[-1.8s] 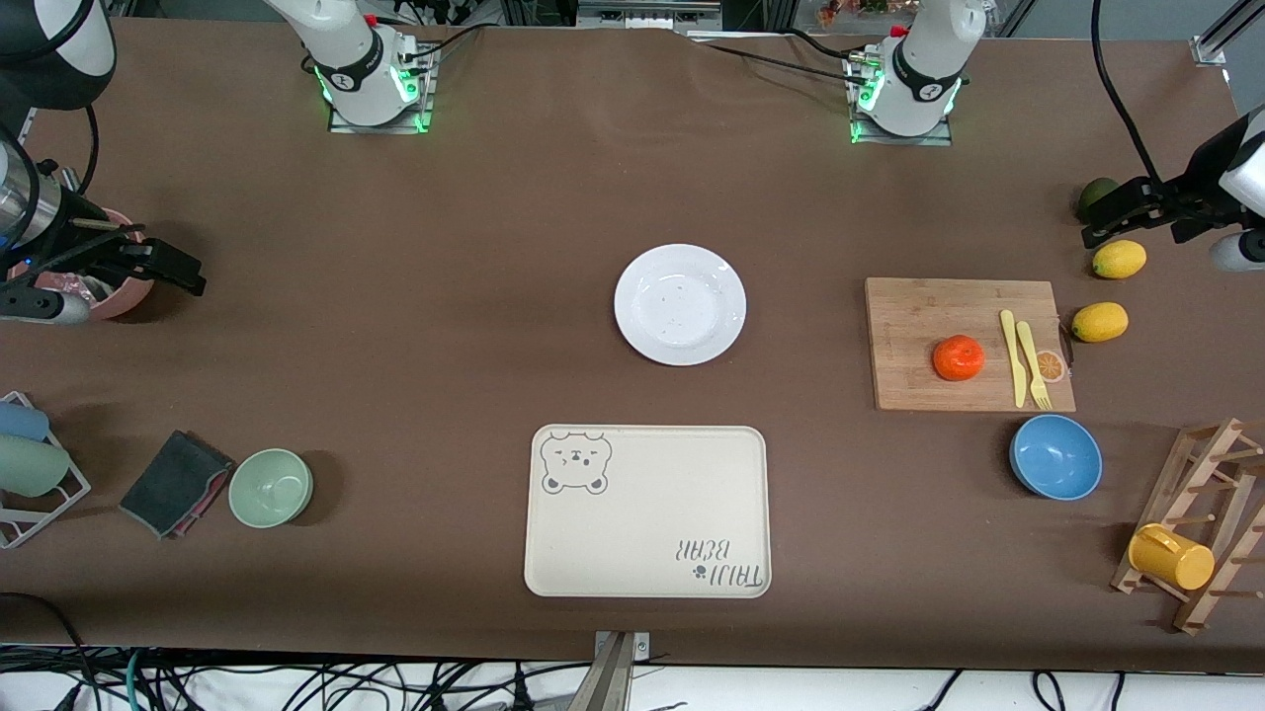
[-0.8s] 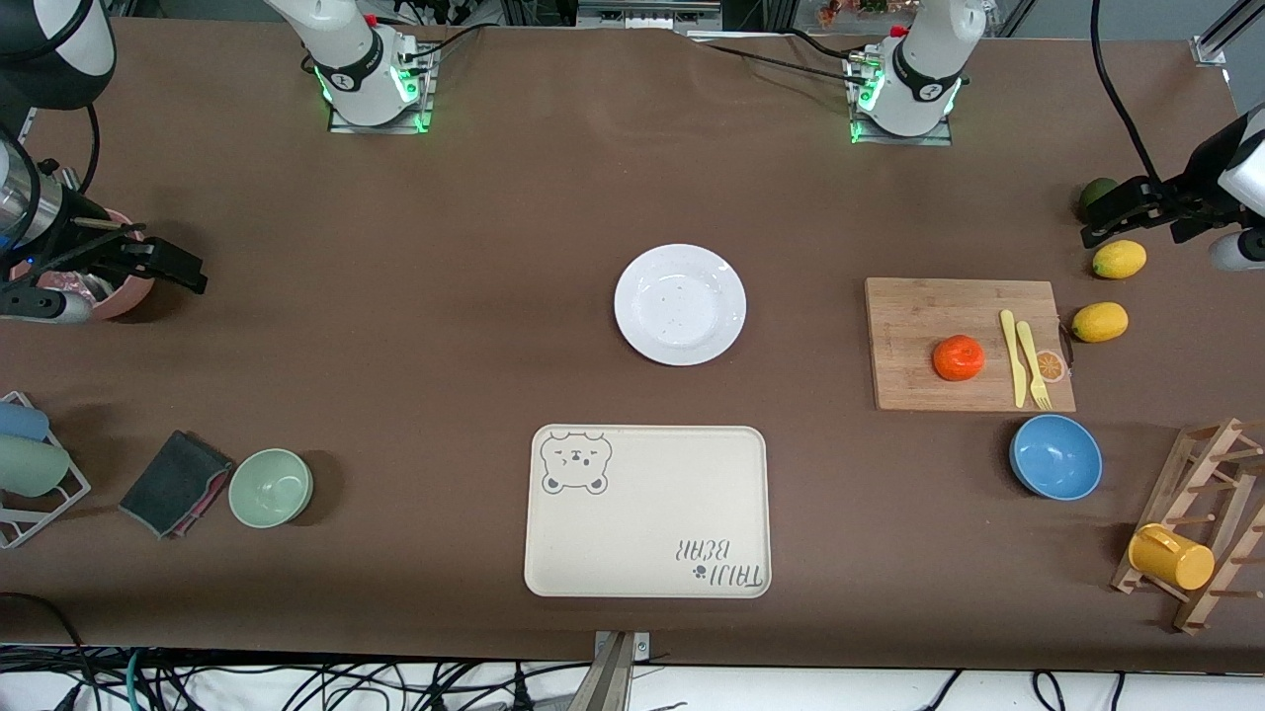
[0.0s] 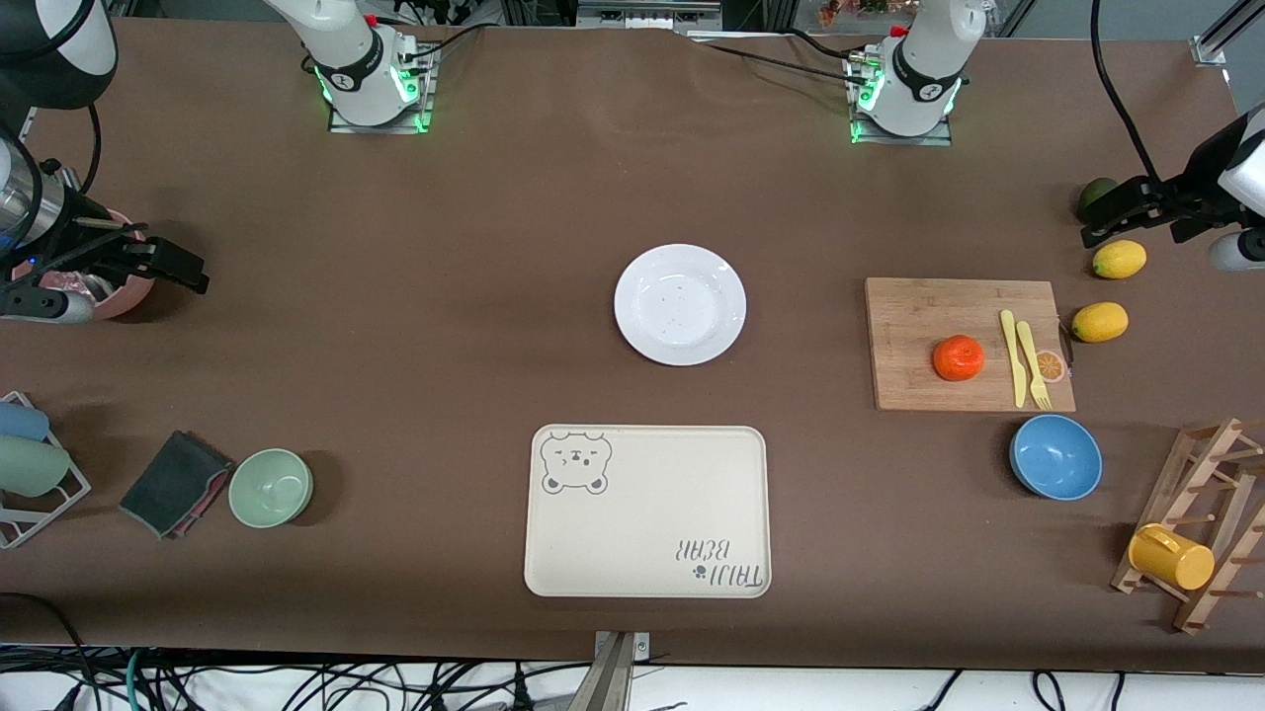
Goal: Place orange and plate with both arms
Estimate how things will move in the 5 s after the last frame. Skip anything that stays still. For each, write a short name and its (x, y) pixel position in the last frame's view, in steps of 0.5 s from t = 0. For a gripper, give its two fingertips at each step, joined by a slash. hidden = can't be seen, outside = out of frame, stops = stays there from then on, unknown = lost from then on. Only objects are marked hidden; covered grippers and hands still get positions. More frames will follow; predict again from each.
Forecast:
robot's left gripper: (1088, 238)/(1171, 234) (1088, 238)/(1171, 234) (1088, 238)/(1171, 234) (1088, 238)/(1171, 234) (1088, 238)/(1171, 234) (1087, 238)/(1169, 234) (1081, 236)/(1163, 231) (1064, 283)/(1139, 276) (1007, 324)/(1070, 318) (960, 343)/(1015, 339) (948, 354)/(1000, 350)

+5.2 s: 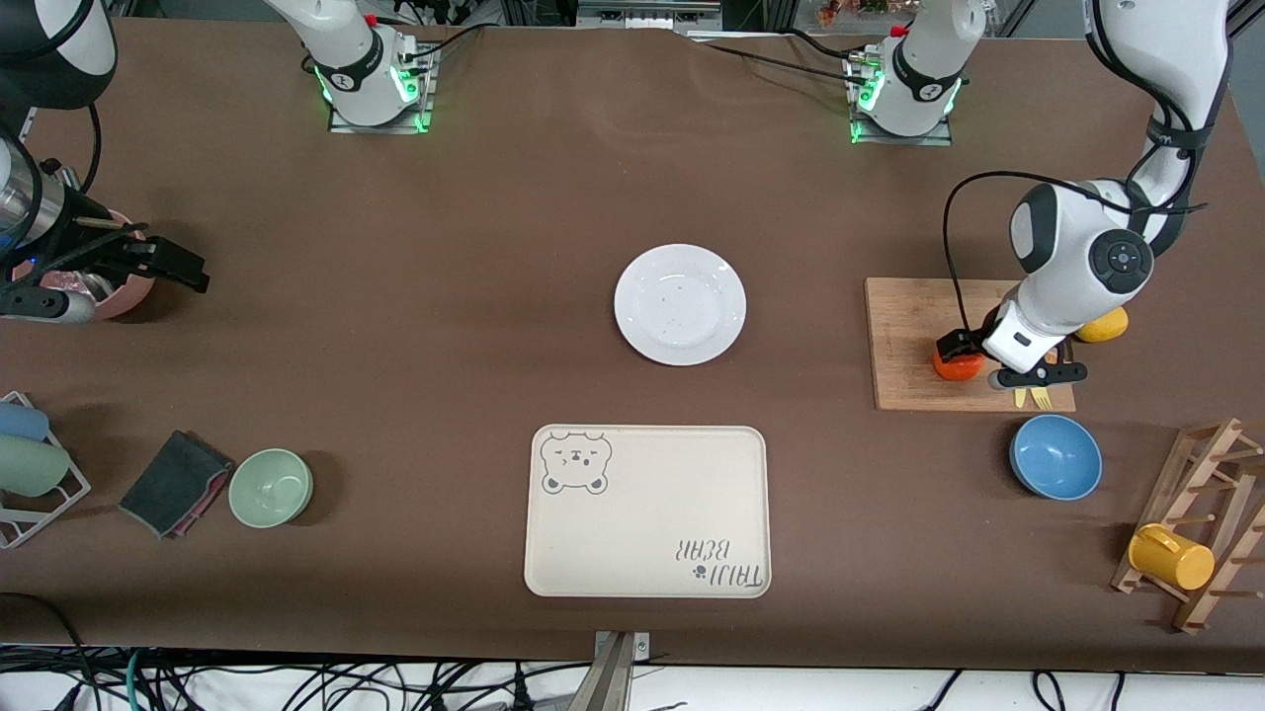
orange: (959, 357) (959, 357) (935, 358) (909, 359) (793, 325) (676, 278) stops
robot's left gripper: (945, 357)/(996, 353) (938, 360)/(988, 356) (940, 362)/(980, 358) (907, 364)/(948, 363) (771, 326)/(813, 325) (654, 277)/(695, 275) (651, 272)/(691, 268) (657, 282)/(703, 276) (734, 338)/(784, 323) (953, 316)/(1014, 308) (1026, 273)/(1097, 264)
robot's right gripper: (130, 277)/(202, 285) (130, 277)/(202, 285) (130, 277)/(202, 285) (130, 277)/(202, 285) (130, 277)/(202, 285) (130, 277)/(202, 285) (130, 277)/(202, 285) (131, 277)/(202, 285) (130, 277)/(201, 285) (132, 277)/(203, 284) (209, 282)/(276, 282)

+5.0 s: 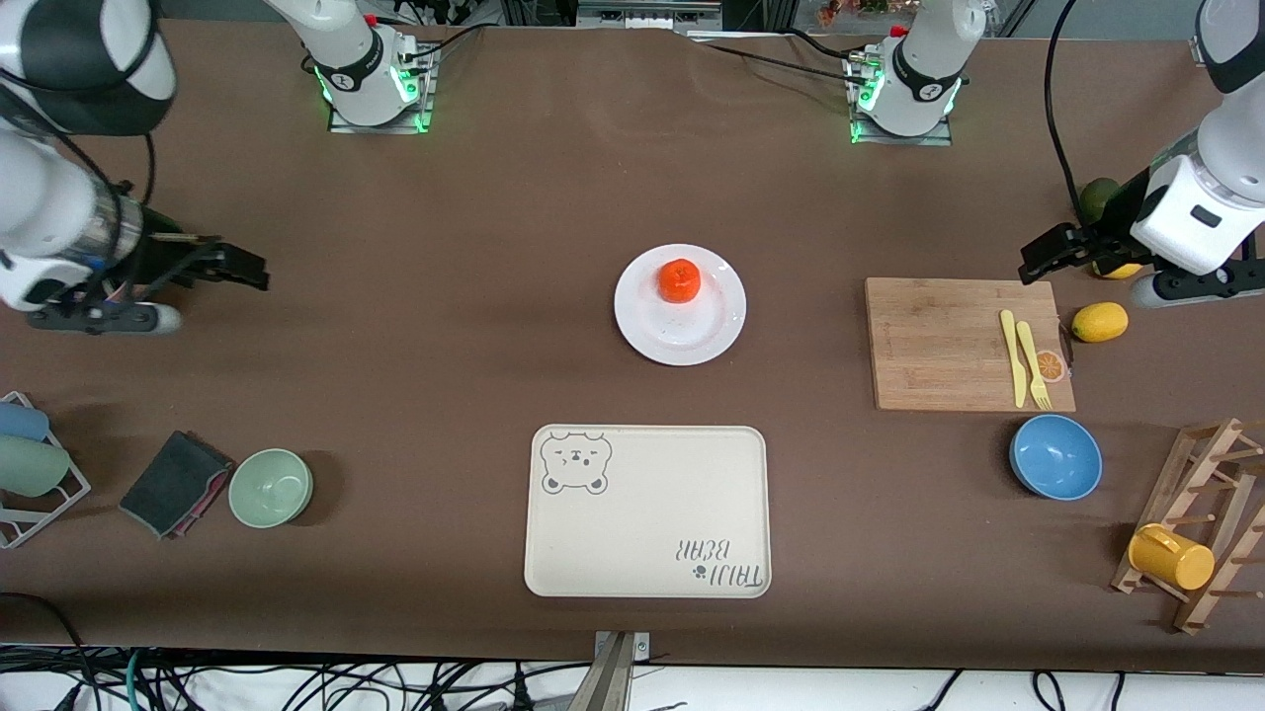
robot's left gripper: (1025, 275)/(1096, 266) (1029, 273)/(1098, 259) (1057, 269)/(1130, 254) (1054, 272)/(1126, 257) (1056, 272)/(1128, 257) (1057, 272)/(1130, 256) (1056, 266)/(1129, 251) (1059, 273)/(1132, 258) stops
robot's right gripper: (200, 281)/(268, 283) (347, 307)/(402, 301) (460, 301)/(506, 295) (548, 310)/(587, 309) (570, 314)/(607, 316) (578, 314)/(612, 313) (570, 327)/(600, 319) (579, 327)/(608, 319) (595, 321)/(624, 312) (602, 319)/(632, 309) (616, 314)/(639, 307)

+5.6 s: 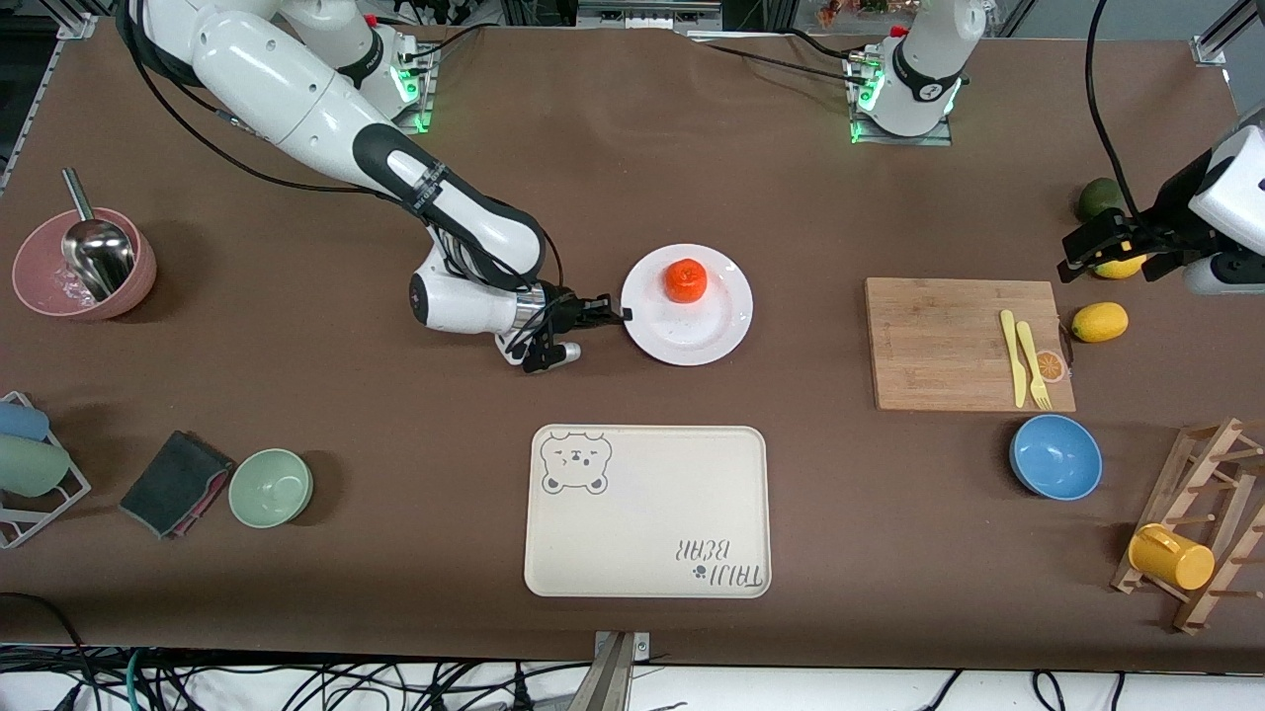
orange: (686, 280) (701, 305) (699, 322) (701, 348) (696, 393) (682, 453) (668, 512) stops
white plate: (686, 304) (691, 307) (686, 319) (686, 344) (681, 388) (669, 444) (657, 500) stops
robot's right gripper: (626, 316)/(630, 314) (631, 314)/(632, 314) (626, 323)/(627, 322) (626, 344)/(627, 343) (624, 367)/(626, 366) (599, 429)/(600, 428) (592, 476)/(593, 476) (598, 481)/(600, 482) (581, 491)/(595, 493) (565, 498)/(592, 498) (531, 470)/(562, 461)

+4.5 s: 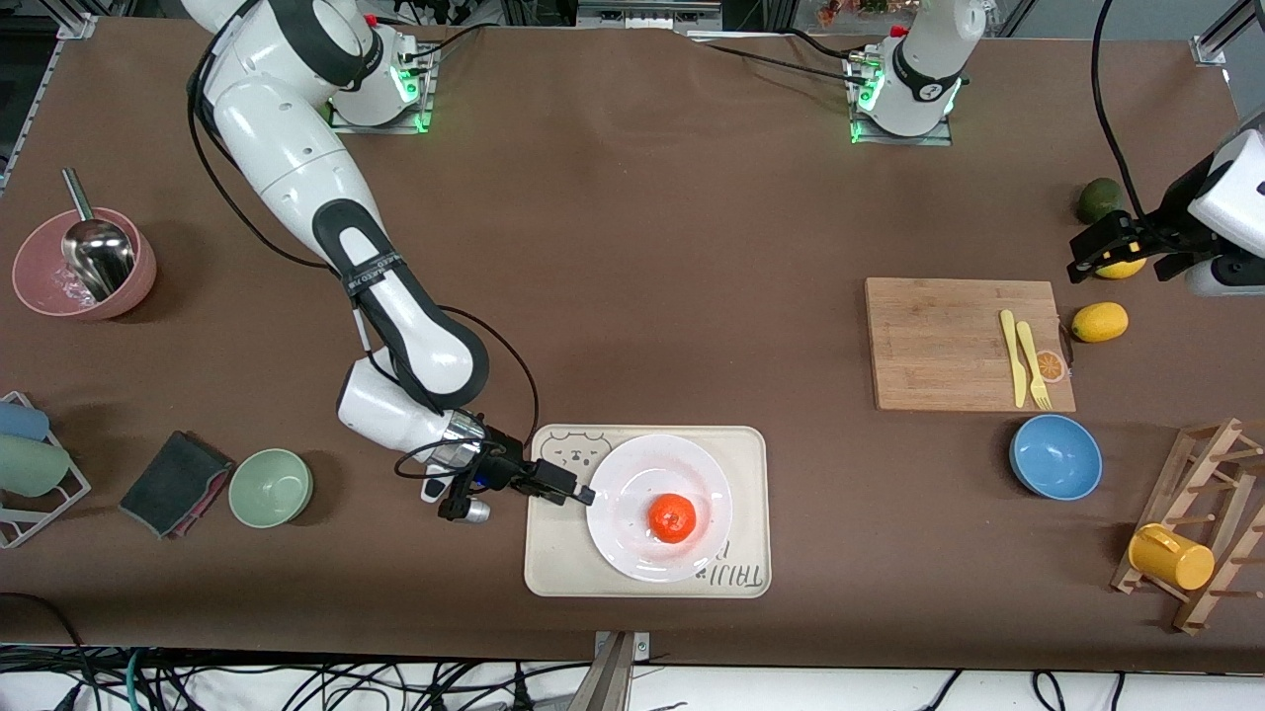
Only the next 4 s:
robot's right gripper: (565, 498)/(592, 498) (527, 468)/(559, 458) (407, 412)/(445, 394) (307, 371)/(357, 351) (193, 291)/(263, 281) (114, 251)/(192, 249) (94, 242)/(170, 242) stops

